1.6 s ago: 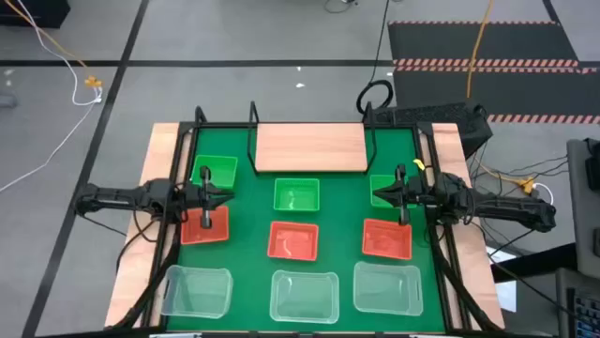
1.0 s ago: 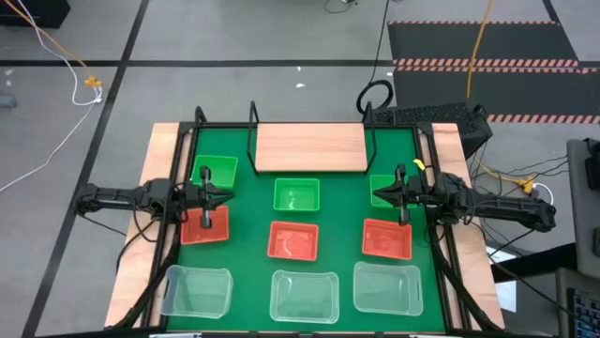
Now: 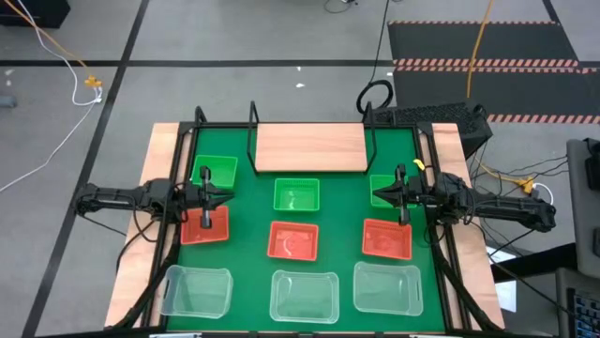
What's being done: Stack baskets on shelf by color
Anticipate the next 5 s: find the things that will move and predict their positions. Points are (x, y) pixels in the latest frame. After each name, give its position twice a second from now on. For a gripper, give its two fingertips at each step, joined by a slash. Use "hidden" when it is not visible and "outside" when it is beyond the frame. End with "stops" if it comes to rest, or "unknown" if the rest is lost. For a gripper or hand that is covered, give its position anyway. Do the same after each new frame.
robot's left gripper: (234, 195)/(234, 197) (234, 195)/(234, 197) (234, 195)/(234, 197) (234, 195)/(234, 197) (234, 195)/(234, 197) (234, 194)/(234, 196) (222, 181)/(222, 183) (235, 172)/(236, 174) (256, 169)/(257, 171) (268, 173)/(269, 176) (270, 160)/(271, 162)
robot's right gripper: (372, 194)/(372, 194) (372, 194)/(372, 194) (372, 194)/(372, 194) (372, 193)/(372, 193) (381, 170)/(381, 170) (385, 167)/(385, 166) (380, 169)/(383, 161) (382, 160)/(388, 149) (374, 161)/(377, 150) (370, 174)/(375, 165) (378, 202)/(381, 193)

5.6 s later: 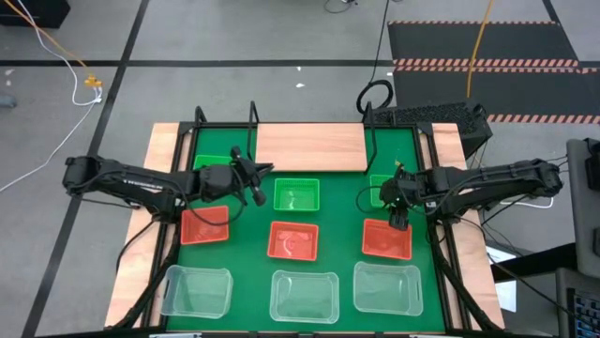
green plastic basket: (393, 192) (393, 192) (393, 192) (393, 192) (394, 193) (388, 188) (345, 164) (345, 140) (347, 139) (345, 141) (341, 141)
robot's left gripper: (272, 165)/(273, 167) (274, 165)/(275, 167) (273, 166)/(274, 168) (271, 168)/(273, 170) (271, 168)/(273, 170) (269, 172)/(270, 174) (270, 180)/(271, 182) (265, 186)/(266, 188) stops
robot's right gripper: (386, 209)/(388, 199) (386, 209)/(388, 200) (384, 209)/(386, 200) (380, 210)/(382, 202) (380, 206)/(381, 205) (376, 199)/(376, 199) (332, 180)/(332, 180) (327, 130)/(327, 129) (331, 132)/(331, 132) (326, 133)/(327, 133) (312, 128)/(315, 123)

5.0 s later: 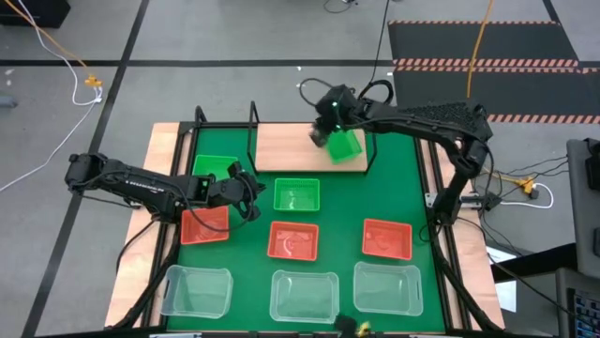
robot's left gripper: (265, 186)/(265, 188) (263, 188)/(264, 190) (264, 187)/(265, 189) (264, 187)/(265, 189) (264, 187)/(265, 189) (265, 186)/(266, 188) (267, 185)/(268, 187) (267, 185)/(268, 187) (267, 185)/(268, 187) (270, 180)/(271, 182) (276, 181)/(277, 183)
robot's right gripper: (312, 128)/(315, 123) (334, 156)/(333, 150) (346, 163)/(345, 156) (345, 157)/(345, 155) (344, 161)/(344, 161) (342, 158)/(342, 153) (330, 194)/(325, 187) (321, 199)/(315, 195) (328, 186)/(324, 182) (315, 189)/(311, 183) (321, 201)/(316, 195)

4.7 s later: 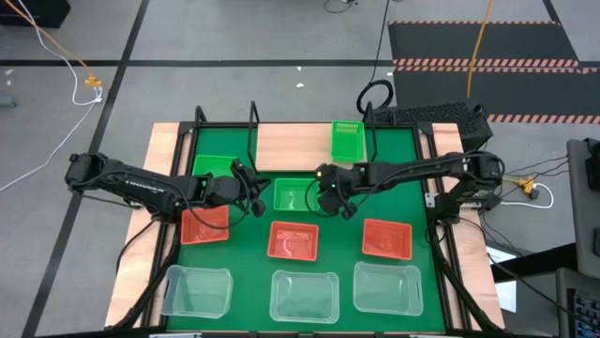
green plastic basket: (296, 194) (296, 194) (301, 187) (317, 159) (338, 142) (348, 139) stops
robot's left gripper: (270, 180)/(272, 182) (279, 183)/(280, 185) (278, 184)/(279, 186) (279, 181)/(280, 183) (279, 174)/(280, 176) (275, 177)/(276, 179) (275, 177)/(276, 179) (275, 177)/(276, 179) (276, 180)/(277, 182) (261, 181)/(262, 183) (239, 165)/(240, 167)
robot's right gripper: (320, 199)/(316, 193) (320, 203)/(314, 198) (316, 200)/(315, 200) (328, 161)/(328, 161) (340, 126)/(340, 126) (344, 146)/(344, 145) (345, 150)/(345, 150) (343, 152)/(343, 147) (329, 143)/(331, 133) (307, 149)/(307, 138) (267, 142)/(268, 131)

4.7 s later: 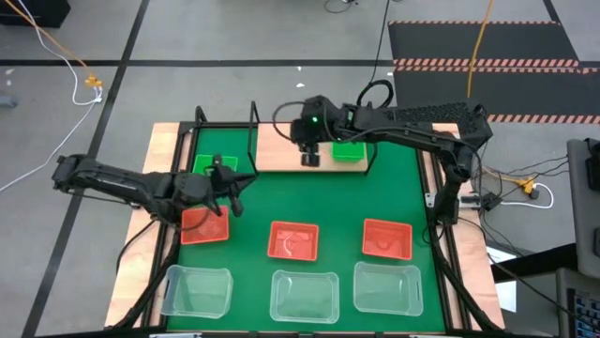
green plastic basket: (214, 172) (214, 172) (214, 172) (214, 172) (214, 172) (214, 172) (214, 172) (216, 171) (222, 169) (225, 167) (236, 175)
robot's left gripper: (255, 176)/(256, 178) (229, 157)/(229, 160) (224, 155)/(225, 158) stops
robot's right gripper: (292, 140)/(293, 129) (250, 155)/(249, 143) (227, 181)/(226, 170) (226, 188)/(224, 178) (230, 192)/(228, 182) (226, 195)/(224, 185) (228, 193)/(225, 179) (229, 194)/(227, 181) (234, 194)/(231, 183) (232, 189)/(232, 188) (220, 199)/(220, 199)

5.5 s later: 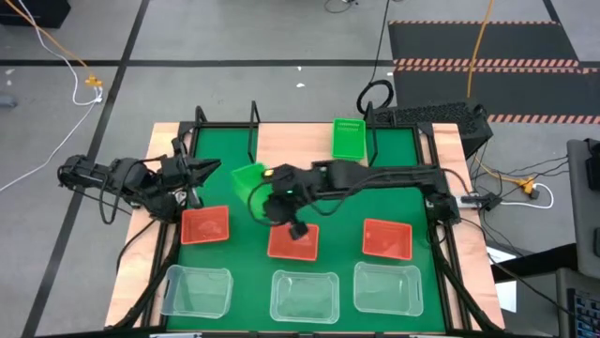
green plastic basket: (254, 189) (291, 170) (328, 150) (350, 140) stops
robot's left gripper: (221, 161)/(222, 164) (224, 162)/(225, 164) (226, 161)/(227, 164) (226, 160)/(227, 163) (226, 160)/(227, 163) (226, 160)/(227, 163) (227, 160)/(228, 163) (248, 160)/(249, 162) (265, 163)/(266, 165) (274, 166)/(274, 169) (275, 165)/(276, 168)
robot's right gripper: (265, 210)/(265, 210) (319, 141)/(319, 141) (336, 141)/(336, 141) (336, 146)/(336, 146) (335, 153)/(335, 149) (324, 137)/(327, 127) (323, 209)/(322, 201) (333, 225)/(331, 217) (353, 240)/(350, 233) (375, 235)/(373, 228) (384, 220)/(385, 213)

